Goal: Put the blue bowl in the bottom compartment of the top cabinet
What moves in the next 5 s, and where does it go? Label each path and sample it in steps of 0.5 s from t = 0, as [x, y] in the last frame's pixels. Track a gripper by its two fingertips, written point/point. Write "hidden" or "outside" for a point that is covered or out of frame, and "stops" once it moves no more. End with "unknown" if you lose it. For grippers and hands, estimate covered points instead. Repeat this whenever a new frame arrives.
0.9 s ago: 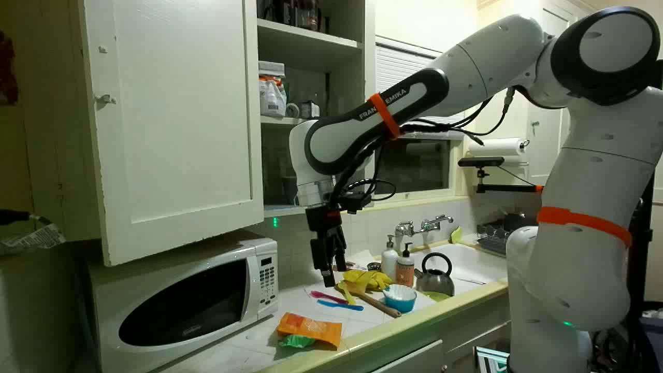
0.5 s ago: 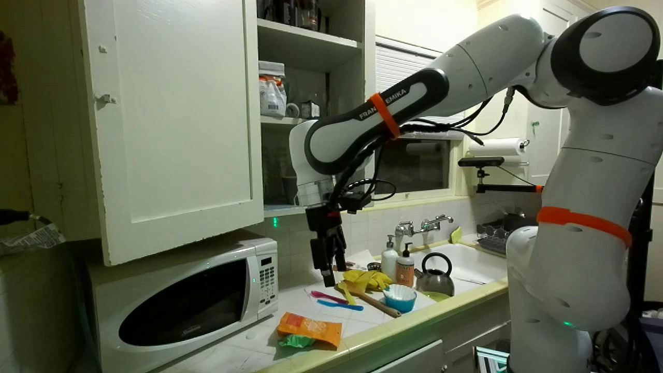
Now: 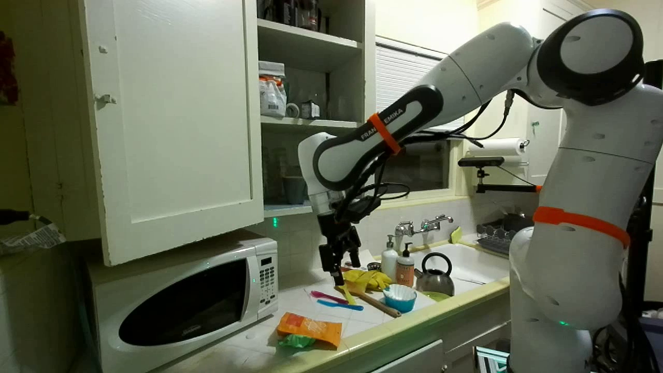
blue bowl with white paper filters: [400, 299] [400, 299] [400, 299] [400, 299] [400, 299] [400, 299] [400, 299] [400, 299] [400, 298] [389, 283] [375, 264]
gripper: [356, 267]/[341, 284] [394, 272]/[377, 288] [414, 266]/[398, 282] [400, 267]/[392, 282] [399, 275]/[403, 289] [401, 285]/[405, 299] [403, 288]/[403, 303] [401, 297]/[401, 305] [399, 300]/[399, 301] [404, 285]/[404, 286] [396, 274]/[396, 275]

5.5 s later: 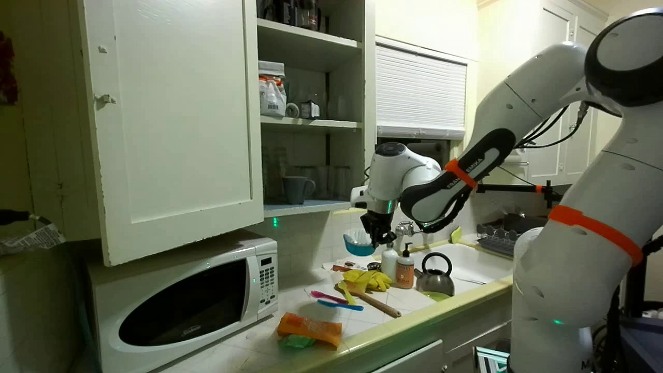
blue bowl with white paper filters: [359, 243] [342, 224] [342, 216] [324, 190] [307, 187] [294, 191] [286, 193] [283, 194] [279, 194] [278, 200] [278, 200]
gripper: [373, 246]/[374, 246] [357, 225]/[359, 226] [358, 219]/[359, 220] [338, 190]/[339, 191] [323, 190]/[324, 191] [310, 193]/[311, 194] [302, 194]/[303, 195] [298, 195]/[299, 195] [294, 193]/[295, 194] [291, 193]/[296, 197] [286, 184]/[301, 198]

